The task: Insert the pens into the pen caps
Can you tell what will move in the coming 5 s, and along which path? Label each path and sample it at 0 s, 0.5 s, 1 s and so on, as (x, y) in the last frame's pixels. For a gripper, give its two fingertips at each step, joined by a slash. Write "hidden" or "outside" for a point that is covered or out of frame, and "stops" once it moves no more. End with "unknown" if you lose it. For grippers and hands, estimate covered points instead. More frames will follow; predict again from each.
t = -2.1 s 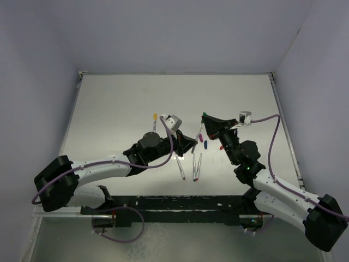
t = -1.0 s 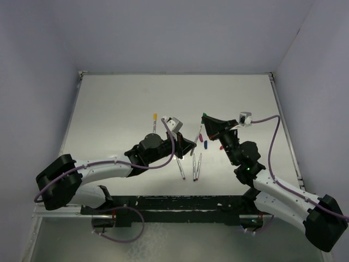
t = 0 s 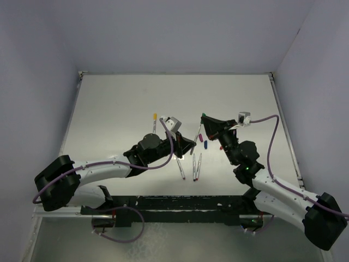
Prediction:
white pen with green tip: (196, 139) (196, 139) (196, 138) (196, 137) (195, 136) (192, 134) (184, 111) (176, 112) (165, 127) (162, 129) (162, 129)
green pen cap: (203, 117) (202, 118) (201, 119) (198, 119) (196, 120) (192, 119) (177, 95) (174, 92) hidden hidden hidden
robot's left gripper: (196, 143)/(196, 143) (196, 143)/(196, 143) (196, 142)/(196, 142) (197, 139)/(197, 139) (196, 136)/(196, 137) (193, 135)/(193, 135) (184, 106)/(184, 106) (178, 108)/(178, 108) (166, 129)/(166, 129) (163, 129)/(163, 129) (162, 129)/(163, 129)
robot's right gripper: (203, 116)/(204, 116) (203, 117)/(204, 117) (202, 117)/(203, 117) (198, 119)/(199, 119) (195, 121)/(196, 120) (190, 122)/(191, 121) (187, 141)/(187, 141) (192, 138)/(203, 135) (205, 134)/(220, 134) stops

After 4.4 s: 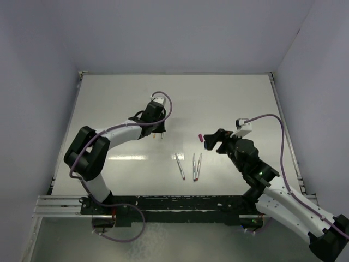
robot's left gripper: (164, 128)/(164, 128) (162, 129)/(163, 129) (161, 127)/(163, 127) (162, 120)/(165, 120) (168, 147)/(175, 148) (175, 159)/(183, 161) (175, 163)/(183, 165) (177, 163)/(180, 164) (174, 162)/(179, 165) (173, 165)/(177, 167) (175, 167)/(175, 167)
robot's right gripper: (205, 135)/(220, 136) (205, 135)/(220, 136) (206, 136)/(220, 136) (206, 134)/(222, 135) (209, 131)/(225, 133) (212, 131)/(227, 132) stops

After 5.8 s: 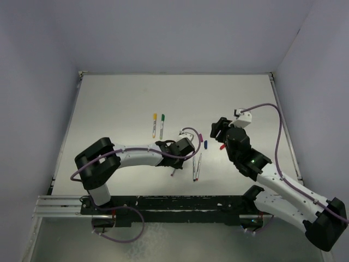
white pen with magenta tip: (178, 164) (175, 165) (174, 160) (176, 157) (177, 158) (178, 158) (178, 158) (181, 153) (191, 146) (197, 143) (199, 141)
magenta pen cap: (201, 138) (201, 138) (201, 138) (201, 138) (201, 138) (200, 138) (200, 135) (199, 115) (206, 115) (207, 116) (207, 118)
robot's left gripper: (178, 165)/(178, 165) (177, 166)/(177, 166) (175, 159)/(175, 159) (174, 160)/(174, 160) (178, 159)/(178, 159) (179, 159)/(179, 159) (179, 159)/(179, 159) (182, 154)/(182, 154) (194, 144)/(194, 144) (198, 144)/(198, 144) (200, 142)/(200, 142)
robot's right gripper: (213, 123)/(225, 125) (218, 121)/(226, 123) (209, 129)/(214, 129) (201, 131)/(206, 131) (197, 135)/(202, 135) (199, 136)/(201, 136) (200, 136)/(200, 136) (199, 111)/(199, 111) (209, 112)/(209, 112) (208, 113)/(208, 113) (208, 116)/(208, 116)

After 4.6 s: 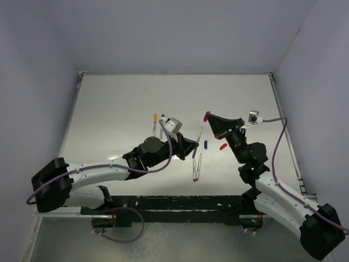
white pen with magenta tip: (197, 142) (199, 141) (200, 140) (200, 140) (199, 140) (197, 140) (196, 141) (194, 141) (184, 146) (182, 134) (172, 128)
magenta pen cap: (207, 116) (207, 118) (206, 120) (206, 120) (204, 122) (201, 126) (200, 127) (197, 128) (187, 132) (184, 121) hidden
robot's left gripper: (198, 143)/(198, 143) (200, 142)/(200, 142) (200, 142)/(200, 142) (200, 142)/(200, 142) (200, 141)/(200, 141) (198, 139)/(199, 139) (197, 139)/(197, 139) (196, 138)/(196, 138) (188, 137)/(188, 137) (182, 136)/(182, 136) (172, 126)/(172, 126)
robot's right gripper: (208, 114)/(208, 114) (208, 116)/(208, 116) (207, 117)/(208, 117) (207, 118)/(207, 118) (206, 119)/(206, 119) (201, 124)/(201, 124) (200, 127)/(200, 127) (198, 128)/(198, 128) (199, 128)/(203, 127) (210, 128)/(218, 128) (215, 135)/(223, 136)

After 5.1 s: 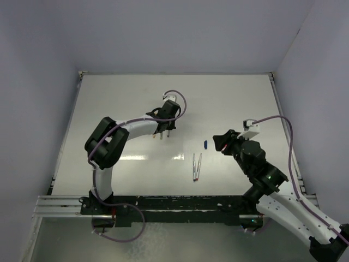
white pen with blue tip: (194, 167) (194, 167) (194, 167) (194, 167) (194, 167) (194, 167) (192, 167) (190, 167) (187, 167) (185, 166) (184, 166)
robot's left gripper: (170, 125)/(171, 125) (168, 125)/(173, 125) (171, 119)/(176, 120) (183, 135)/(189, 137) (189, 157)/(196, 160) (191, 160)/(197, 164) (189, 163)/(196, 167) (188, 167)/(193, 171) (182, 169)/(187, 171) (184, 170)/(185, 170) (184, 169)/(184, 169)
robot's right gripper: (214, 136)/(223, 137) (213, 137)/(222, 138) (209, 137)/(224, 138) (213, 134)/(231, 138) (217, 133)/(235, 138) (219, 134)/(237, 139) (219, 135)/(236, 140) (219, 136)/(236, 140) (218, 136)/(236, 141) (220, 136)/(236, 141) (220, 138)/(229, 140)

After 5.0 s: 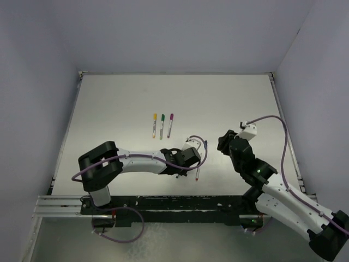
white pen with blue tip: (184, 166) (180, 164) (177, 161) (177, 160) (177, 160) (177, 161) (177, 161) (177, 161) (178, 161) (184, 156) (192, 147)
blue pen cap: (206, 145) hidden (206, 145) (206, 145) (206, 145) (207, 147) (207, 147) (208, 148) (207, 150) (205, 130) (207, 122)
robot's left gripper: (183, 169)/(183, 169) (177, 166)/(177, 166) (176, 162)/(176, 163) (176, 163)/(176, 163) (176, 163)/(176, 163) (176, 163)/(176, 163) (176, 163)/(176, 163) (176, 164)/(176, 164) (176, 163)/(176, 163) (185, 158)/(185, 158) (192, 149)/(193, 149)
robot's right gripper: (220, 138)/(228, 140) (206, 140)/(217, 141) (203, 143)/(211, 144) (203, 141)/(209, 141) (204, 141)/(207, 141) (205, 143)/(209, 143) (205, 144)/(210, 144) (206, 146)/(209, 146) (206, 147)/(207, 147) (204, 123)/(204, 123) (208, 118)/(208, 118)

